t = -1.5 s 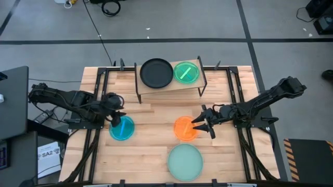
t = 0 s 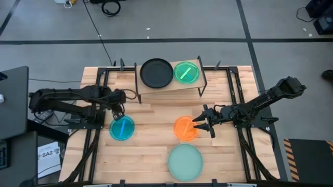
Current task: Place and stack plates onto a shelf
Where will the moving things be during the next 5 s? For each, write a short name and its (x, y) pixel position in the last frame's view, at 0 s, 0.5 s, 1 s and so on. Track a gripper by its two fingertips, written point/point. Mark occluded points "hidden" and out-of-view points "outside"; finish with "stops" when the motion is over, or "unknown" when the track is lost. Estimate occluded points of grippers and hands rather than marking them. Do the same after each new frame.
translucent blue plate: (122, 128) (122, 128) (122, 128) (122, 128) (124, 127) (125, 126) (130, 126) (140, 127) (148, 122) (155, 106) (153, 99)
robot's left gripper: (118, 105)/(121, 110) (119, 110)/(122, 114) (120, 113)/(123, 118) (120, 113)/(123, 117) (119, 116)/(122, 120) (119, 117)/(120, 118) (122, 121)/(122, 121) (128, 122)/(128, 122) (143, 116)/(143, 116) (143, 104)/(143, 104) (141, 97)/(141, 97)
robot's right gripper: (193, 126)/(192, 121) (193, 126)/(192, 121) (193, 126)/(192, 121) (193, 126)/(192, 121) (193, 126)/(192, 121) (193, 126)/(192, 121) (193, 126)/(192, 121) (192, 123)/(192, 119) (191, 108)/(192, 105) (178, 105)/(180, 101) (167, 102)/(171, 98)

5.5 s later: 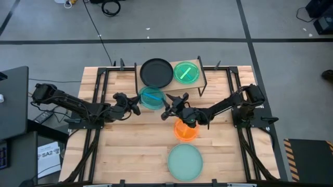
translucent blue plate: (152, 98) (152, 98) (152, 98) (152, 98) (152, 98) (154, 96) (164, 84) (185, 61) (192, 56) (192, 58) (188, 65)
robot's left gripper: (140, 96)/(140, 96) (140, 96)/(140, 96) (140, 96)/(140, 96) (140, 97)/(141, 97) (140, 97)/(143, 99) (141, 99)/(144, 101) (143, 102)/(146, 104) stops
robot's right gripper: (162, 97)/(166, 94) (163, 96)/(165, 95) (164, 95)/(164, 95) (164, 95)/(164, 94) (164, 95)/(164, 95) (166, 91)/(167, 91) (176, 82)/(176, 82) (199, 61)/(199, 61) (217, 47)/(217, 47) (209, 54)/(209, 54) (198, 62)/(198, 62)

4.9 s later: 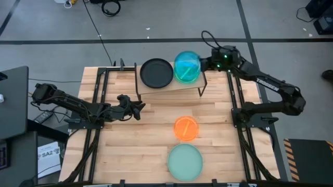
translucent blue plate: (188, 64) (187, 68) (188, 68) (188, 70) (187, 72) stops
robot's right gripper: (199, 60)/(199, 60) (197, 64)/(197, 64) (199, 64)/(199, 64) (199, 63)/(199, 63) (197, 63)/(200, 62) (197, 63)/(201, 62) (196, 68)/(200, 67) (198, 66)/(202, 65) (207, 80)/(210, 78) (206, 91)/(208, 88) (200, 107)/(202, 103)

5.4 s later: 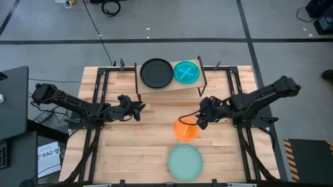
translucent orange plate: (186, 129) (186, 129) (186, 129) (186, 129) (186, 129) (186, 129) (185, 131) (185, 130) (179, 129) (177, 120) (183, 94)
robot's right gripper: (196, 116)/(199, 112) (194, 119)/(197, 116) (198, 120)/(202, 116) (195, 124)/(198, 122) (193, 125)/(196, 122) (194, 124)/(196, 123) (195, 123)/(195, 123) (194, 122)/(195, 122) (188, 120)/(188, 120) (186, 110)/(186, 110) (192, 87)/(192, 87)

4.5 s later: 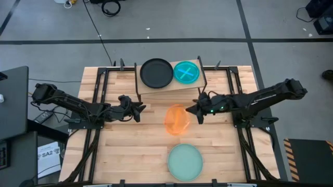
translucent orange plate: (177, 120) (183, 94) (187, 72) (188, 69) (187, 68) (186, 70) stops
robot's left gripper: (143, 103)/(146, 106) (143, 103)/(146, 106) (143, 103)/(146, 106) (143, 103)/(146, 106) (143, 103)/(146, 106) (143, 103)/(146, 106) (143, 103)/(146, 106) (143, 103)/(146, 106) (149, 105)/(151, 109) (165, 117)/(167, 123) (173, 134)/(175, 140)
robot's right gripper: (186, 110)/(186, 110) (192, 87)/(192, 87) (200, 66)/(200, 66) (199, 65)/(199, 65) (198, 65)/(198, 65) (198, 65)/(198, 65) (197, 65)/(200, 64) (196, 65)/(200, 64) (197, 65)/(200, 64) (202, 70)/(205, 68) (199, 78)/(202, 75)

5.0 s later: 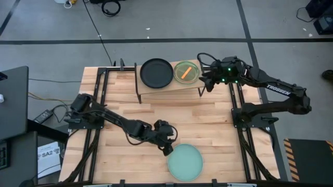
large mint green plate: (185, 163) (185, 163) (185, 163) (185, 161) (184, 161) (182, 161) (181, 154) (180, 122) (176, 92) (166, 71) (159, 67)
robot's left gripper: (173, 134)/(175, 140) (174, 139)/(176, 145) (174, 143)/(176, 148) (172, 148)/(174, 152) (173, 150)/(174, 151) (174, 147)/(175, 148) (176, 140)/(176, 140) (172, 113)/(173, 113) (164, 79)/(164, 79) (151, 60)/(151, 60) (144, 62)/(144, 62)
robot's right gripper: (199, 78)/(202, 75) (196, 87)/(198, 84) (194, 96)/(195, 91) (192, 103)/(192, 98) (191, 105)/(192, 100) (192, 104)/(193, 99) (200, 104)/(200, 99) (203, 108)/(203, 103) stops

